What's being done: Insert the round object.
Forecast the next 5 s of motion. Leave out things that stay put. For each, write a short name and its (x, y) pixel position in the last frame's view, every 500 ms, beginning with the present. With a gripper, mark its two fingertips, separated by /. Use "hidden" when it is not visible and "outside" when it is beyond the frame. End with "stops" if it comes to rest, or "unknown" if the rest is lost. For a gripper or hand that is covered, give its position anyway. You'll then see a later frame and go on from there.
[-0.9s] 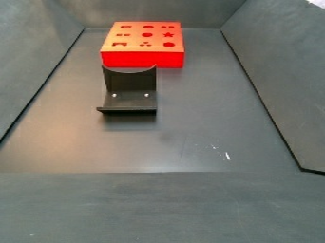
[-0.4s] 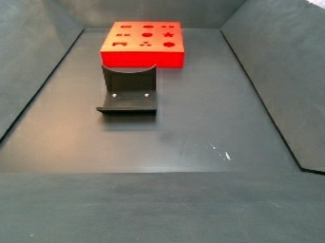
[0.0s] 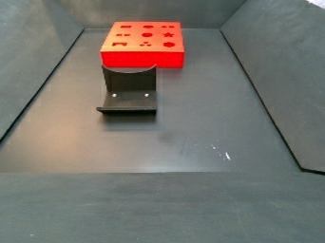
green cylindrical peg: hidden (149, 2) (142, 5) (142, 8) (144, 13) (145, 17) (146, 19) (148, 21) (149, 29) (146, 32) (144, 33)
robot gripper: outside outside outside (135, 1)/(149, 1) (137, 6)/(151, 6) (138, 11)/(152, 11) (139, 12)/(153, 12) (141, 16)/(155, 16) (141, 24)/(155, 24) (139, 28)/(152, 28) (138, 29)/(150, 29)

